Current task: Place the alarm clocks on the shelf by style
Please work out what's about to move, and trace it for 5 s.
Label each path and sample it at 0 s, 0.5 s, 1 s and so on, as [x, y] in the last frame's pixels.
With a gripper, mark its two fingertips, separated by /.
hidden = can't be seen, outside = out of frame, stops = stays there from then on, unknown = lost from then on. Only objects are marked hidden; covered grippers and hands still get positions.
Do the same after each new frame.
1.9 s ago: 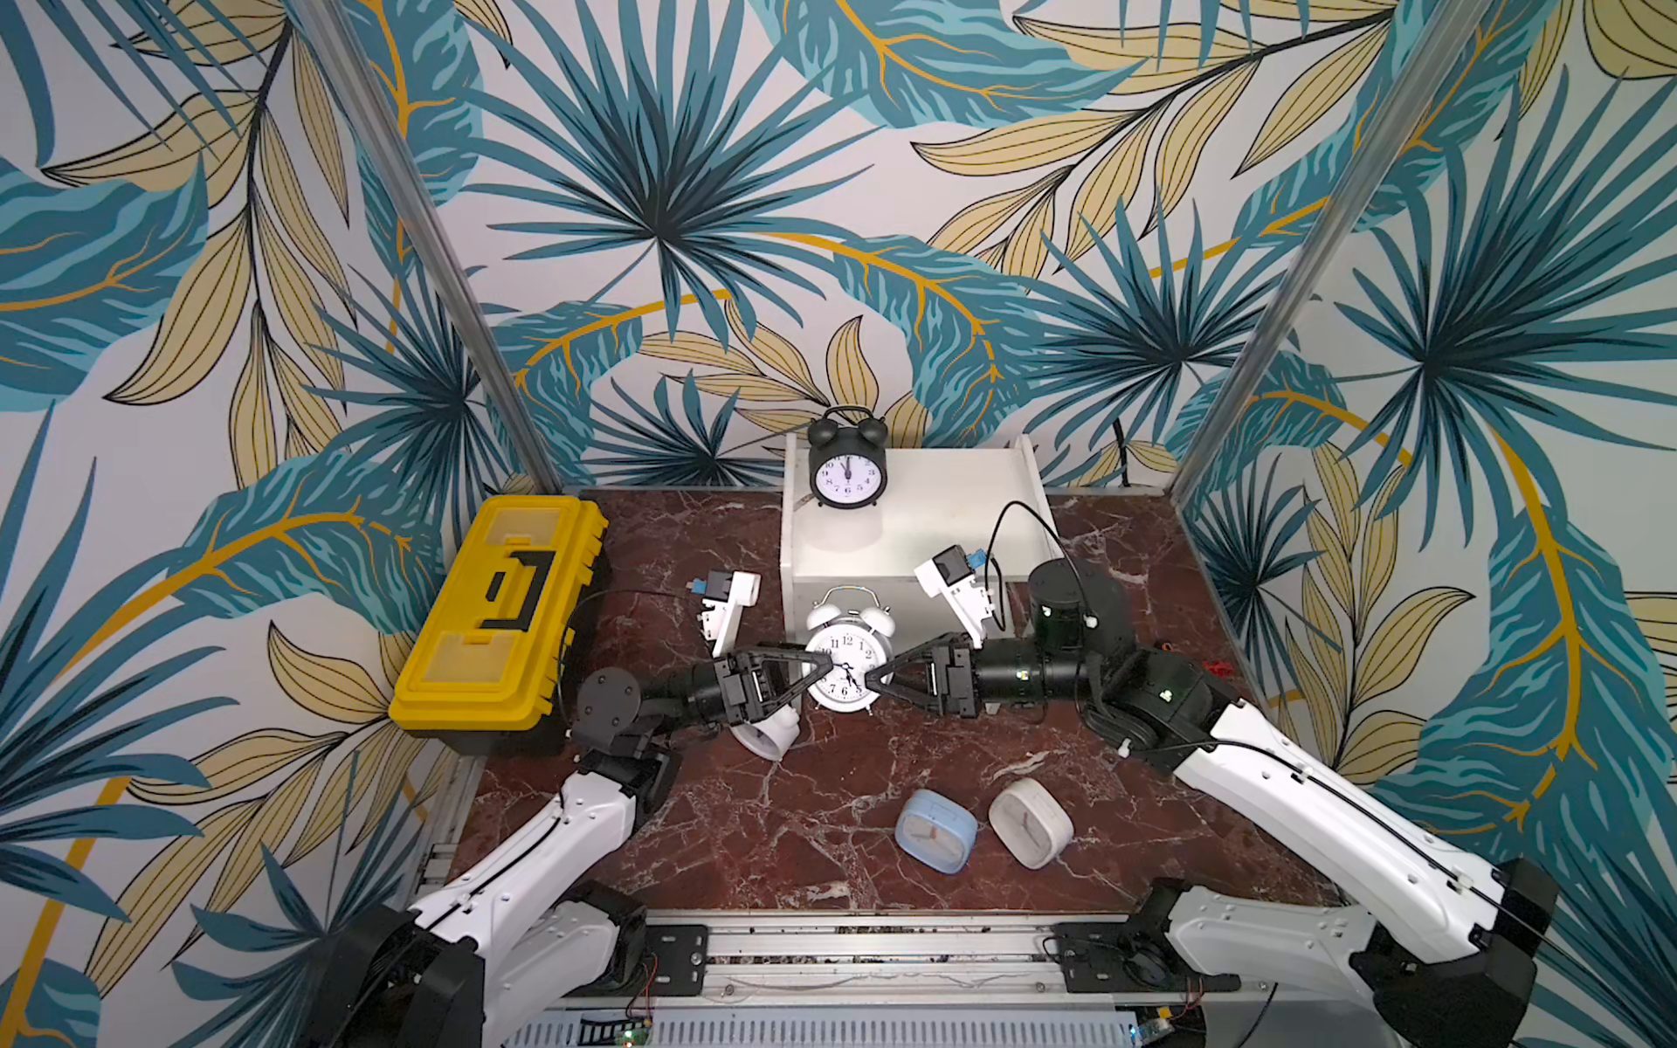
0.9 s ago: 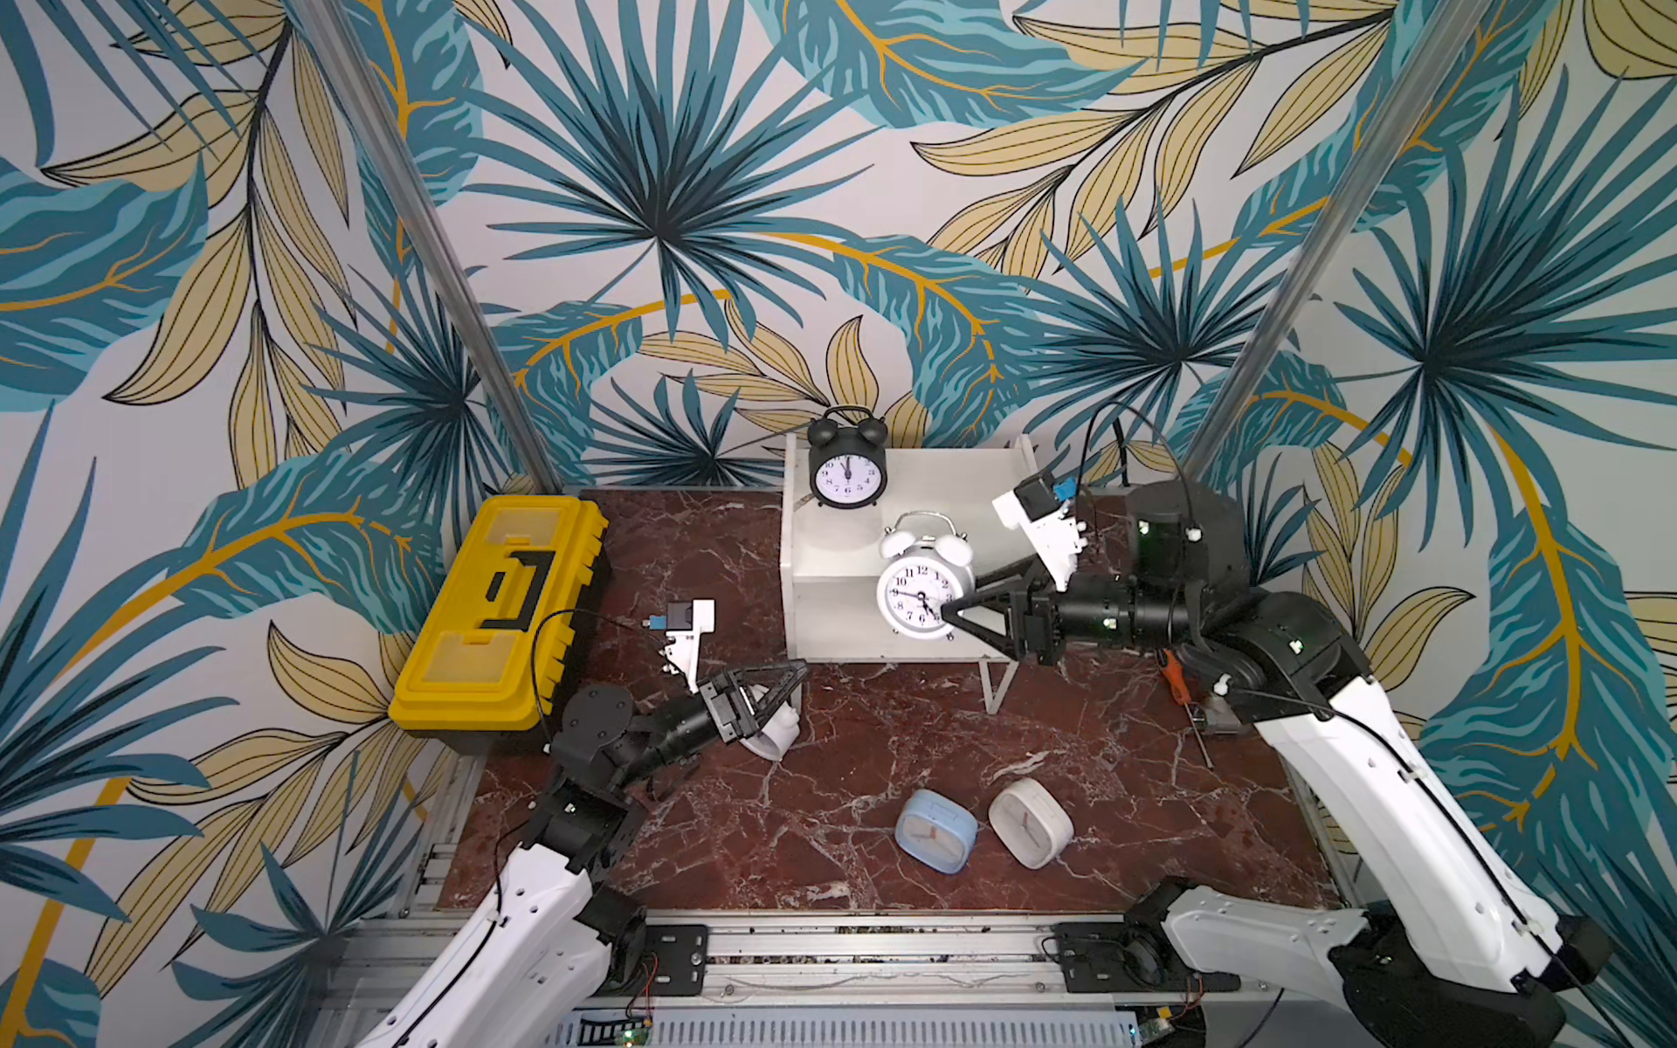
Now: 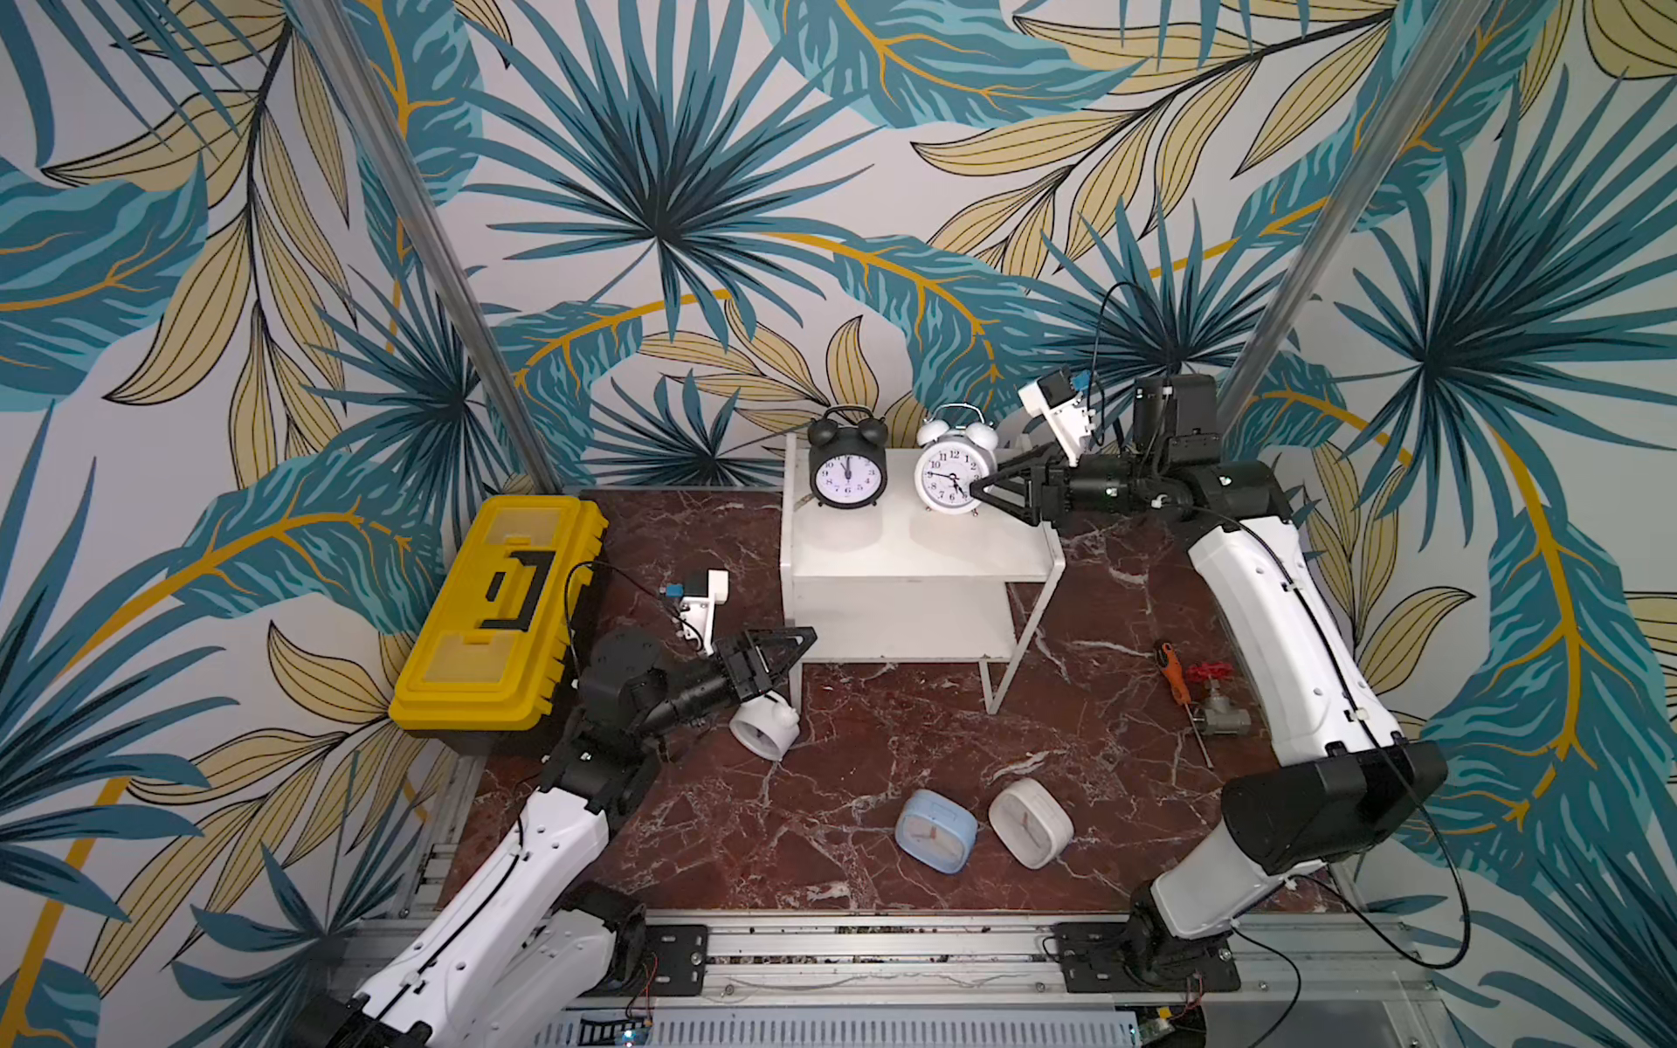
robot's left gripper: [797, 643]/[813, 634] [795, 641]/[810, 632] [796, 639]/[810, 630] [795, 636]/[808, 628] [793, 638]/[806, 630] [765, 655]/[787, 644] [699, 713]/[732, 688] [699, 732]/[730, 702] [696, 747]/[726, 717] stops
robot's right gripper: [972, 488]/[984, 476] [970, 491]/[981, 477] [971, 497]/[986, 480] [975, 502]/[992, 484] [979, 502]/[997, 485] [1009, 502]/[1036, 484] [961, 658]/[992, 637] [838, 759]/[869, 739] [771, 736]/[795, 723] [767, 717]/[789, 706] [768, 714]/[788, 704]

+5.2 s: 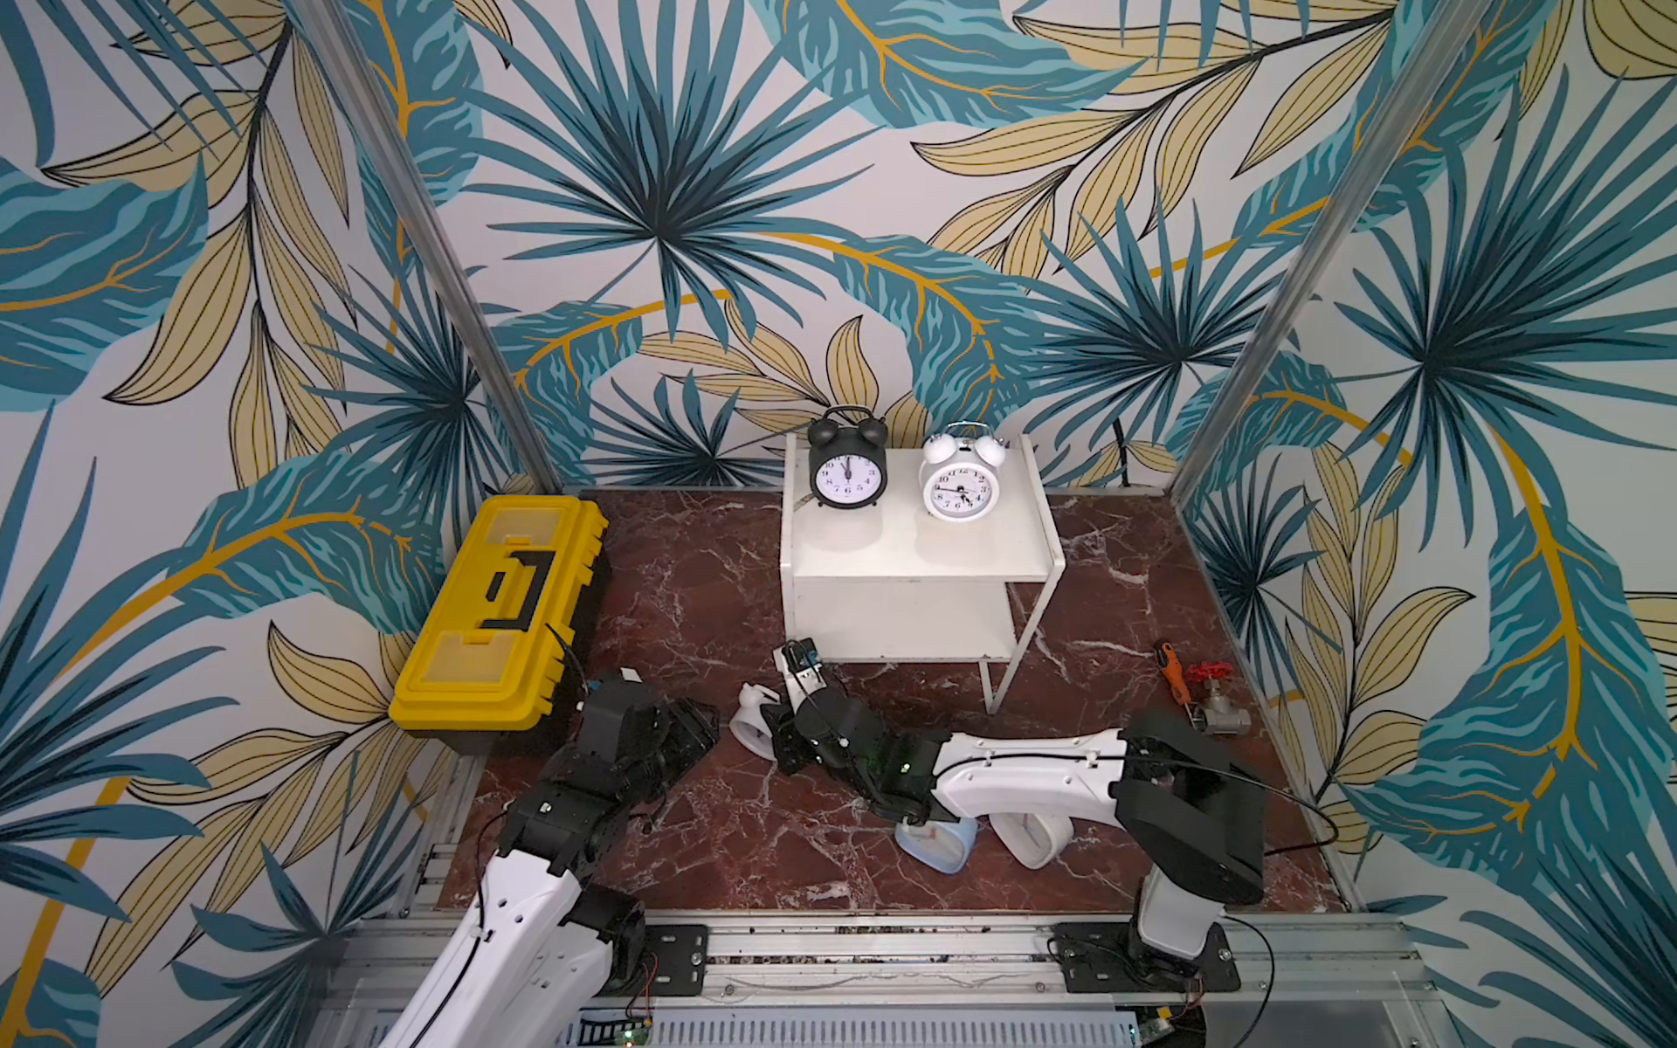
white twin-bell alarm clock with lilac face: [765, 723] [765, 723] [765, 723] [763, 725] [754, 726] [769, 747] [852, 710] [859, 702] [838, 686] [831, 673] [825, 662]
robot's left gripper: [688, 741]/[717, 712] [688, 740]/[716, 712] [688, 742]/[715, 713] [685, 741]/[713, 713] [684, 742]/[711, 714] [676, 742]/[706, 712] [727, 664]/[748, 645] [789, 643]/[790, 642] [819, 658]/[816, 664] [811, 648]/[809, 652] [798, 637]/[795, 638]
robot's right gripper: [762, 708]/[780, 700] [765, 714]/[774, 710] [766, 709]/[794, 695] [765, 711]/[793, 698] [772, 711]/[778, 708] [782, 732]/[785, 730] [892, 699]/[894, 697] [910, 675]/[911, 673] [888, 653]/[888, 652] [889, 644]/[900, 637] [837, 670]/[855, 664]

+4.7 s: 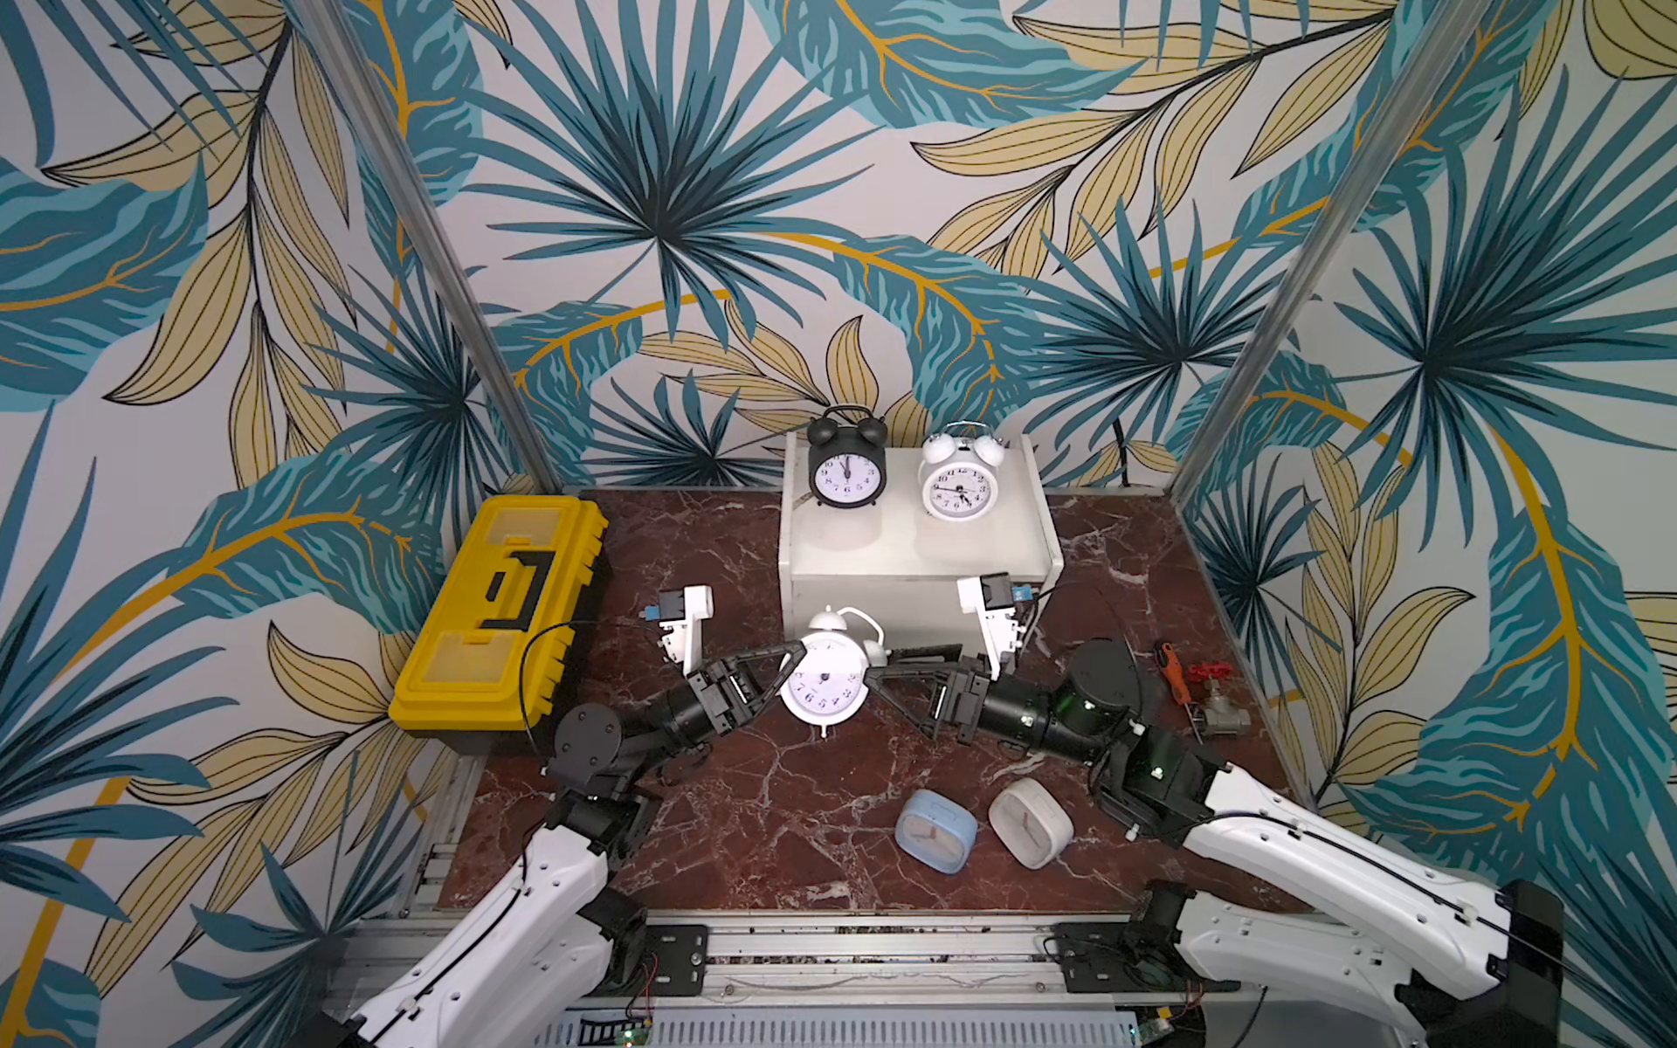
white twin-bell alarm clock with lilac face: [828, 668] [823, 658] [825, 658] [843, 652] [841, 652] [832, 628] [834, 624] [836, 626] [838, 630] stops
robot's left gripper: [804, 646]/[802, 648] [797, 636]/[794, 636] [811, 652]/[811, 658] [826, 671]/[826, 680] [819, 660]/[818, 666] [815, 636]/[812, 640] [820, 634]/[818, 637] [824, 641]/[820, 648] [826, 651]/[824, 656] stops
robot's right gripper: [867, 674]/[884, 657] [833, 666]/[841, 663] [837, 666]/[848, 657] [860, 659]/[865, 652] [860, 659]/[867, 649] [858, 658]/[868, 650] [859, 639]/[864, 635] [858, 641]/[864, 636] [862, 646]/[870, 639] [881, 651]/[894, 630] [874, 663]/[884, 648]

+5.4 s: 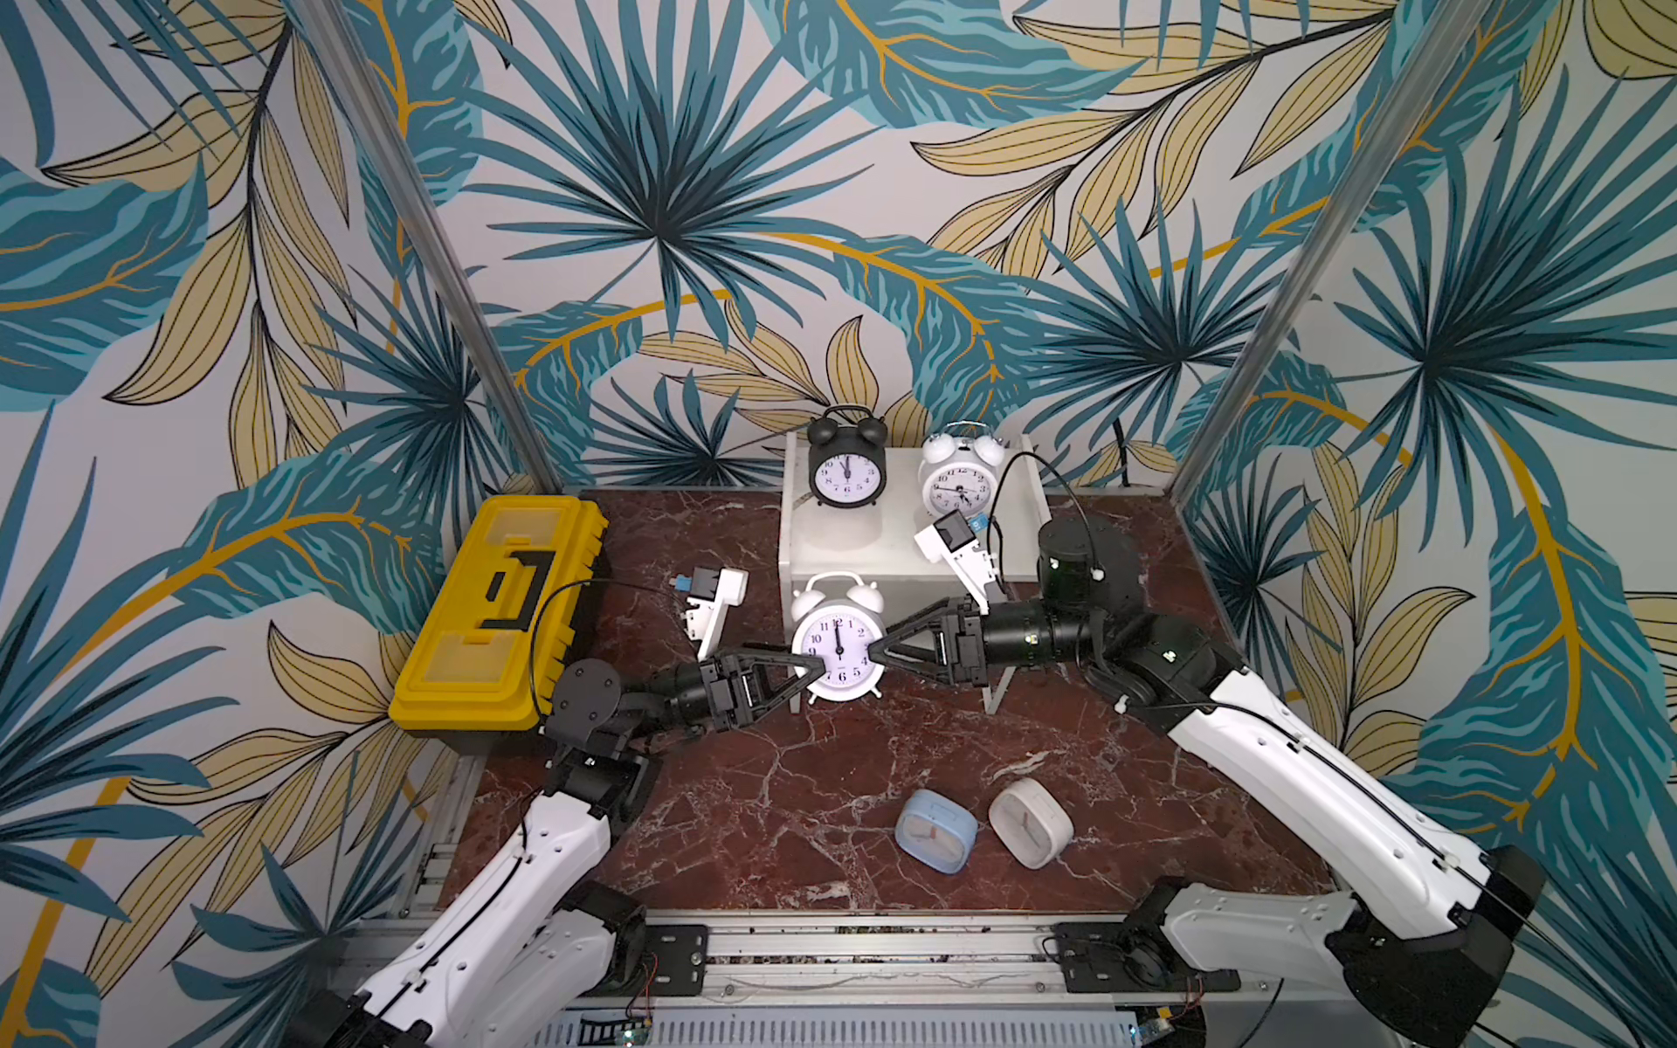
white twin-bell alarm clock with lilac face: [841, 642] [843, 644] [864, 619] [864, 541] [833, 508] [846, 493] [844, 500] stops
robot's left gripper: [826, 660]/[823, 667] [824, 649]/[822, 662] [798, 644]/[807, 662] [765, 648]/[789, 649] stops
robot's right gripper: [869, 653]/[876, 642] [870, 657]/[877, 646] [897, 646]/[906, 630] [904, 551]/[918, 527] [854, 531]/[871, 508] [872, 516]/[886, 494] [867, 523]/[881, 501] [862, 527]/[876, 506] [862, 527]/[878, 504] stops

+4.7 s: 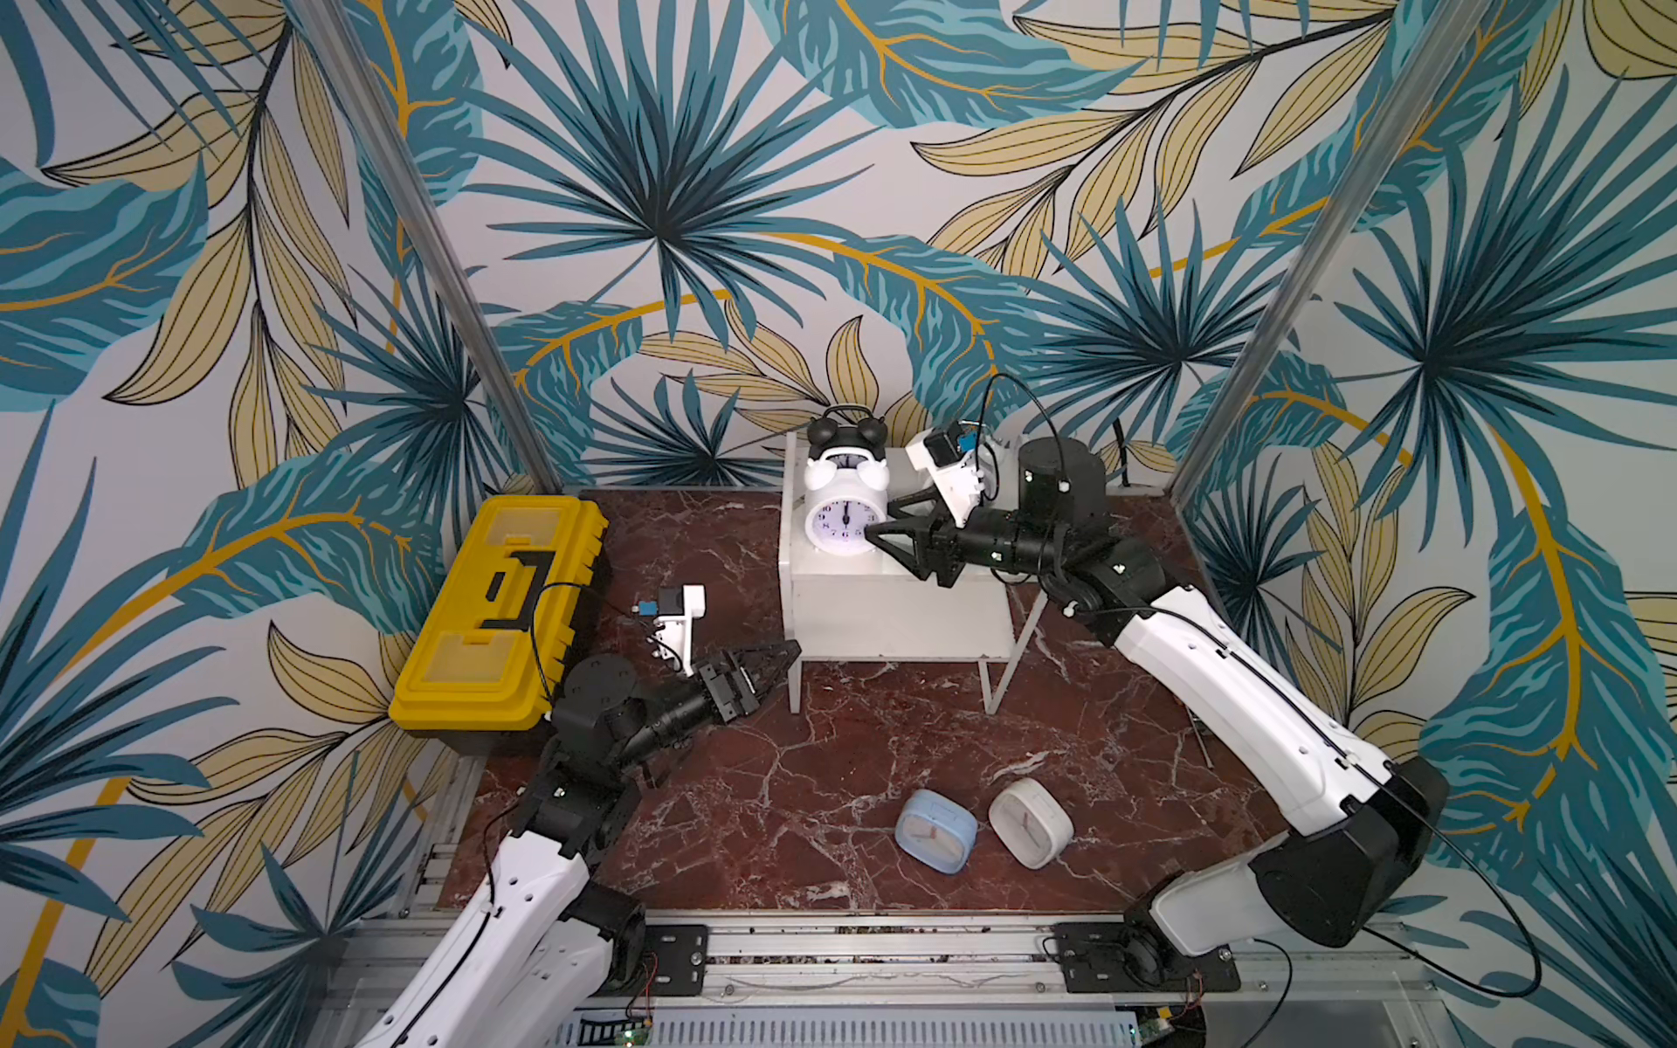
white square alarm clock: [1030, 823] [1030, 823] [1030, 823] [1030, 823] [1030, 823] [1028, 814] [1026, 799] [1023, 784] [981, 748] [889, 695] [841, 675]
robot's left gripper: [774, 652]/[797, 647] [774, 650]/[797, 646] [773, 651]/[796, 646] [735, 668]/[770, 650] [723, 695]/[759, 669] [733, 690]/[766, 667] [742, 686]/[772, 665] [743, 683]/[772, 662] [747, 688]/[777, 668] [799, 685]/[809, 673] [808, 673]/[810, 673]
robot's right gripper: [866, 532]/[885, 509] [873, 527]/[892, 506] [884, 545]/[907, 522] [920, 754]/[952, 729] [982, 782]/[1032, 771] [1004, 789]/[1060, 783] [1012, 800]/[1046, 799] [1015, 793]/[1044, 791] [984, 734]/[1008, 729] [893, 666]/[905, 668] [861, 646]/[864, 651]

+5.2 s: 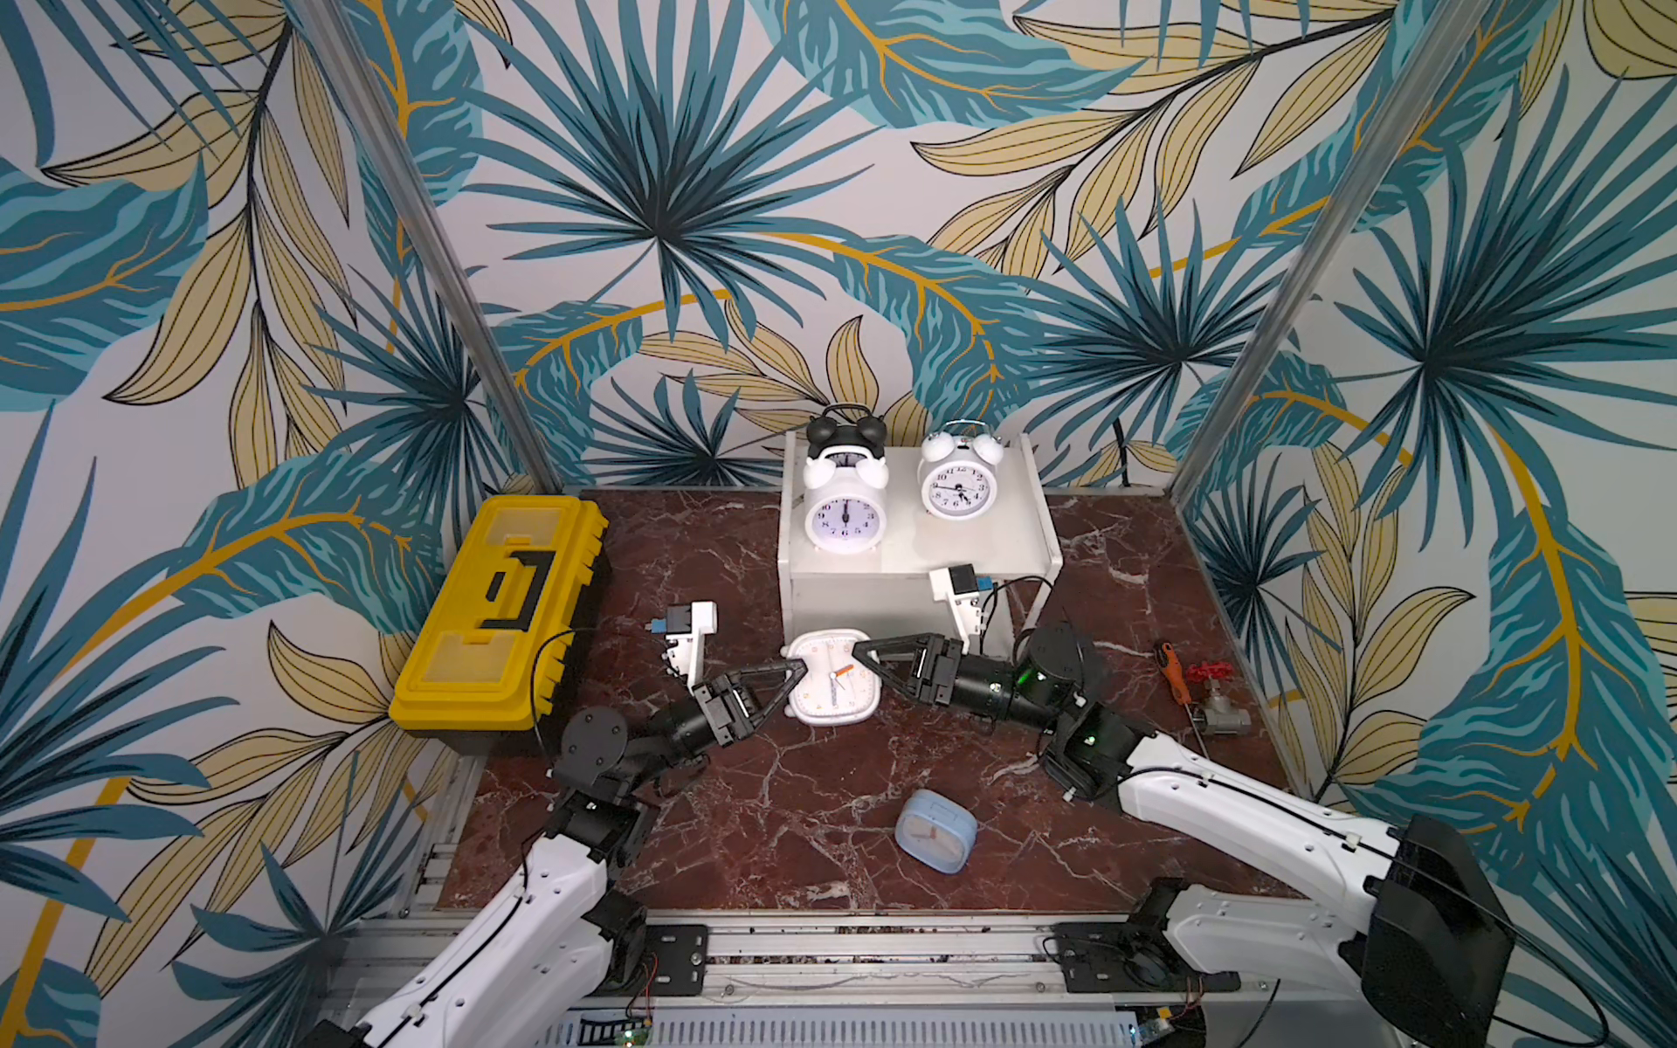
robot's right gripper: [855, 648]/[858, 653] [843, 650]/[848, 655] [831, 678]/[833, 679] [821, 678]/[823, 678] [836, 679]/[843, 677] [852, 685]/[856, 687] [849, 692]/[853, 694] [849, 685]/[850, 685] [857, 701]/[863, 697] [828, 694]/[833, 688] [820, 697]/[827, 692]

